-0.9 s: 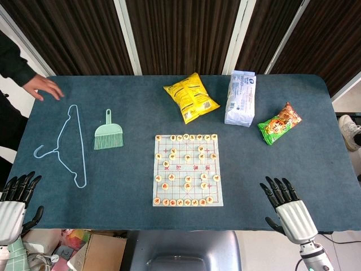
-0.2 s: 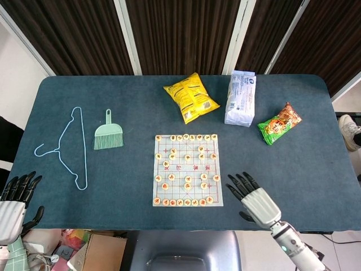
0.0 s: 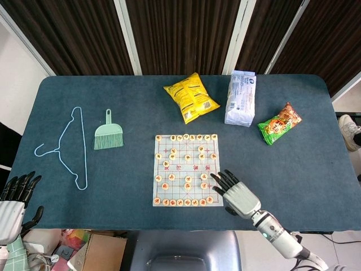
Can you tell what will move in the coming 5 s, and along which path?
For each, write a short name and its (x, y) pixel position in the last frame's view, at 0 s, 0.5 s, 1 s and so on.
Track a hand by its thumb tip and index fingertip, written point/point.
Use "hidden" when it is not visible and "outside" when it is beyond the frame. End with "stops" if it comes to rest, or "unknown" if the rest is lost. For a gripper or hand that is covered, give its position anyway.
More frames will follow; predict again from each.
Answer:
round Chinese chess piece with red character: (210, 200) (210, 200) (210, 200) (210, 200) (210, 200) (214, 192) (221, 160) (218, 143) (206, 141) (207, 143) (207, 144)
left robot hand: (42, 207)/(41, 176) (42, 206)/(41, 176) (41, 205)/(40, 175) (41, 205)/(41, 175) (40, 205)/(39, 175) (40, 205)/(39, 175) (40, 205)/(40, 175) (39, 203)/(38, 173) stops
right robot hand: (226, 208)/(213, 188) (216, 205)/(206, 190) (213, 205)/(204, 193) (212, 204)/(205, 194) (212, 204)/(206, 195) (215, 196)/(211, 187) (221, 164)/(220, 155) (219, 148)/(218, 139) (207, 146)/(206, 137) (208, 147)/(206, 139) (207, 147)/(204, 137)

